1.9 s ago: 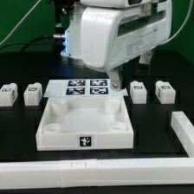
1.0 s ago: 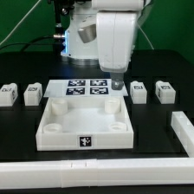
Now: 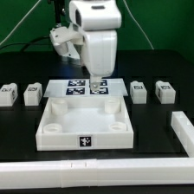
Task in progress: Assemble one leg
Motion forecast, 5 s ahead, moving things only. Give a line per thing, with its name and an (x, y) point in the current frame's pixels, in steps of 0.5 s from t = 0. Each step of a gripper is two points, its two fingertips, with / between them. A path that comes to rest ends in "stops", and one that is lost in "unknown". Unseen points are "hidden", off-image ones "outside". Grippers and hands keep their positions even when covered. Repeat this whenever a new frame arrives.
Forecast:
white square tabletop: (85, 121) (85, 121) (85, 122) (89, 124) (94, 125) (108, 129) (134, 138) (137, 139) stops
gripper: (94, 88)/(86, 76) (90, 109)/(84, 94) (89, 111)/(85, 100) (87, 106)/(86, 104) (87, 106)/(86, 104) (95, 110)/(94, 109) (132, 116)/(131, 114) (131, 118)/(131, 116) (132, 124)/(130, 111) (132, 127)/(128, 108) (131, 127)/(128, 108)

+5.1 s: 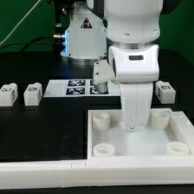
white table leg with tags: (165, 92) (165, 92) (165, 92) (165, 92) (165, 92) (165, 92) (165, 92) (167, 92) (168, 92) (168, 91) (170, 83)
gripper: (131, 127)/(129, 107) (147, 104)/(160, 89) (147, 99)/(174, 90) (160, 92)/(191, 91) (161, 82)/(190, 82) (161, 82)/(189, 82) (160, 88)/(187, 87) (157, 91)/(184, 91) (164, 91)/(177, 91) (165, 91)/(176, 91) (164, 83)/(177, 82)

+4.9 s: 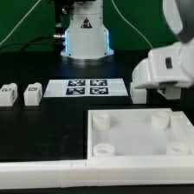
white table leg with tags: (169, 89) (173, 62) (176, 63) (179, 64) (182, 65) (184, 77) (183, 91) (182, 104) (181, 118) (181, 123) (181, 128)
gripper: (164, 88)/(176, 87) (164, 57)/(178, 55) (161, 44)/(176, 42) (166, 45)/(182, 42) (172, 59)/(190, 56) (174, 68)/(191, 65) (165, 98)/(184, 95) (167, 106)/(185, 103) (171, 111)/(189, 107) (170, 120)/(188, 117) (171, 123)/(189, 120)

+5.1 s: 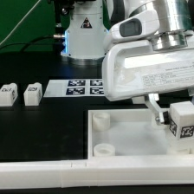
gripper: (171, 123)/(189, 120) (159, 125)/outside (159, 125)/outside (160, 114)/outside (162, 116)/outside (167, 122)/outside (177, 120)/outside (175, 121)/outside (167, 118)/(188, 119) (168, 116)/(186, 121) (179, 113)/(187, 121)

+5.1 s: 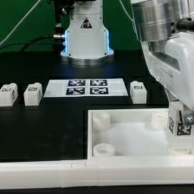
gripper: (179, 113)/(187, 121) (173, 110)/outside (165, 114)/outside (170, 119)/outside (174, 119)/outside (177, 118)/(190, 124) (180, 117)/(191, 127) (165, 119)/outside (162, 124)/outside (173, 122)/outside (171, 121)/(186, 127)

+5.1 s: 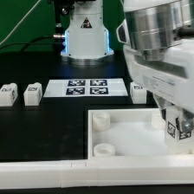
gripper: (171, 121)/(183, 128) (180, 120)/(183, 129) (170, 118)/outside (158, 125)/outside (159, 128)/outside (170, 124)/(189, 127) (180, 123)/(187, 131) (188, 123)/(184, 132) (179, 119)/(192, 136) (169, 121)/outside (170, 121)/outside

